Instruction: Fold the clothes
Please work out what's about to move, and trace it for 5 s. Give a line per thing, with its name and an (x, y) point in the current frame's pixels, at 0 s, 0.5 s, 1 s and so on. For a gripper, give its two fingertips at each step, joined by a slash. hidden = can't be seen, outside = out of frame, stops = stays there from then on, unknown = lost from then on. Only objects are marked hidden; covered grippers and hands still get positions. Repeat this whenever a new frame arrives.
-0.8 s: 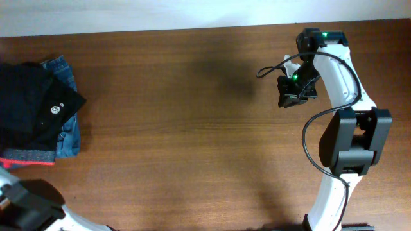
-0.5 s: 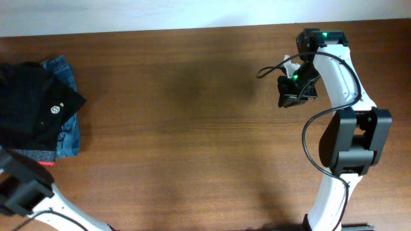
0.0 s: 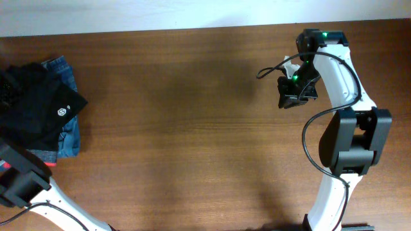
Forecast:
robot's left gripper: (27, 82)/(29, 79) (11, 80)/(24, 70) (35, 24)/(77, 24) (74, 50)/(112, 52) (72, 67)/(111, 68) (78, 103)/(118, 105) (91, 148)/(128, 149) (97, 160)/(132, 161) stops
robot's right gripper: (280, 107)/(285, 107) (280, 91)/(287, 92) (283, 44)/(313, 43) (291, 57)/(322, 59) (304, 78)/(338, 80) (305, 123)/(342, 122) (303, 151)/(341, 149) (303, 151)/(341, 150) (301, 157)/(340, 153) (288, 152)/(324, 145) (283, 141)/(316, 135)

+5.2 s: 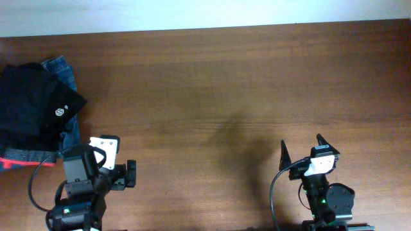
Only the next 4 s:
robot's left gripper: (97, 161)/(132, 161) (97, 161)/(132, 161) (96, 160)/(131, 161) (96, 159)/(132, 160) (103, 148)/(139, 151) (95, 150)/(132, 149) stops

